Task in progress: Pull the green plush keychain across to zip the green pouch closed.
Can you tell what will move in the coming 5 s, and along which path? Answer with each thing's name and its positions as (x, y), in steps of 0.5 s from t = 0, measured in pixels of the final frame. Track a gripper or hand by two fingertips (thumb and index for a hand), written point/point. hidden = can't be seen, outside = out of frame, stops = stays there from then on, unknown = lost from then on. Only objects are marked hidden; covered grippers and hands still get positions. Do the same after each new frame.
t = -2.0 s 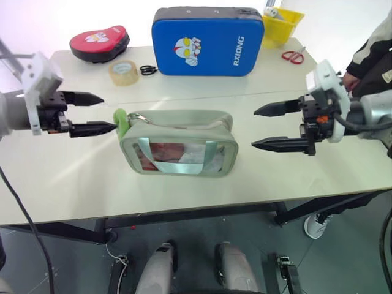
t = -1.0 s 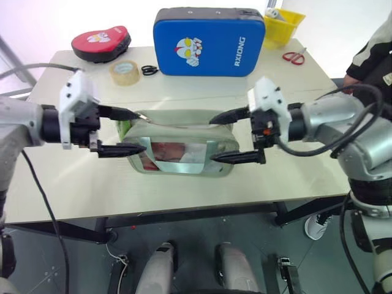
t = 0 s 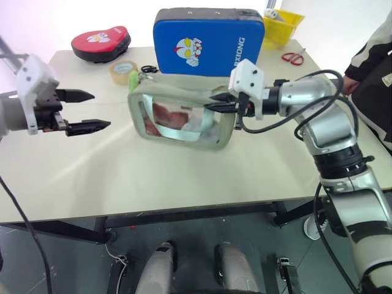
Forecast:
green zip pouch: (183, 111) (186, 117) (189, 118) (189, 118) (189, 118) (189, 118) (189, 118) (189, 118) (189, 120) (190, 121) (192, 123)
green plush keychain: (134, 85) (138, 94) (143, 95) (141, 95) (140, 90) (143, 86) (148, 87) (150, 87) (151, 87) (154, 89) (161, 94)
left gripper: (95, 97)/(111, 123) (94, 93)/(110, 120) (90, 89)/(108, 113) (124, 94)/(142, 103) (138, 105)/(141, 107) (134, 88)/(143, 93) (126, 76)/(142, 84) (127, 73)/(144, 87) (130, 70)/(146, 88) (136, 74)/(149, 93) (144, 80)/(154, 97)
right gripper: (209, 97)/(204, 106) (209, 113)/(206, 121) (214, 110)/(211, 118) (214, 110)/(210, 117) (214, 110)/(210, 118) (214, 110)/(210, 117) (214, 110)/(211, 117) (214, 111)/(211, 119) stops

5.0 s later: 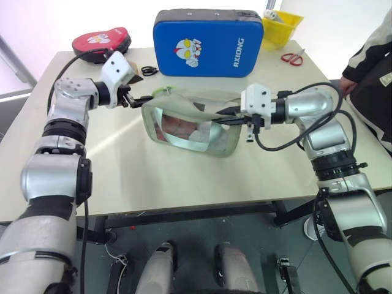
green zip pouch: (192, 123) (191, 123) (190, 120) (190, 119) (188, 119) (186, 119) (186, 119) (185, 119) (182, 125) stops
green plush keychain: (160, 94) (171, 93) (165, 67) (180, 75) (185, 91) (184, 91) (184, 90) (184, 89) (179, 95) stops
left gripper: (143, 79)/(154, 97) (158, 90)/(161, 95) (156, 68)/(157, 72) (168, 67)/(169, 76) (164, 64)/(170, 98) (118, 81)/(130, 111) (138, 108)/(146, 124) (140, 114)/(143, 118) (135, 124)/(138, 127) stops
right gripper: (216, 113)/(212, 121) (214, 113)/(210, 121) (214, 110)/(211, 118) (214, 105)/(211, 113) (213, 106)/(209, 114) (213, 107)/(209, 114) (212, 107)/(208, 116) (210, 105)/(208, 118) (194, 57)/(189, 96) (181, 77)/(178, 107) (183, 84)/(180, 102)
human hand: (349, 94)/(344, 96) (347, 93)/(341, 95) (346, 93)/(341, 95) (347, 93)/(342, 96) (345, 92)/(340, 94) (342, 89)/(336, 92) stops

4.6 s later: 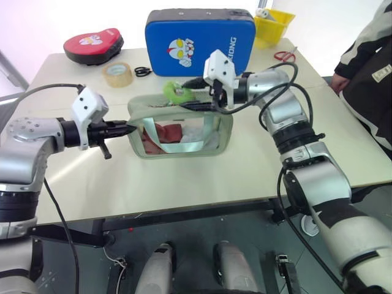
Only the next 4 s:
green plush keychain: (179, 93) (181, 94) (183, 94) (190, 88) (222, 78) (247, 100) (237, 134) (237, 131) hidden
left gripper: (134, 125)/(137, 128) (135, 124)/(138, 127) (136, 123)/(139, 127) (137, 123)/(140, 126) (138, 123)/(141, 126) (138, 123)/(142, 126) (140, 123)/(143, 127) (138, 123)/(142, 129) (135, 117)/(145, 134)
right gripper: (181, 86)/(180, 105) (183, 84)/(180, 101) (185, 82)/(181, 98) (192, 77)/(187, 87) (226, 69)/(221, 75) (250, 94)/(246, 98) (240, 127)/(236, 134) (249, 111)/(237, 128) (238, 94)/(233, 122)

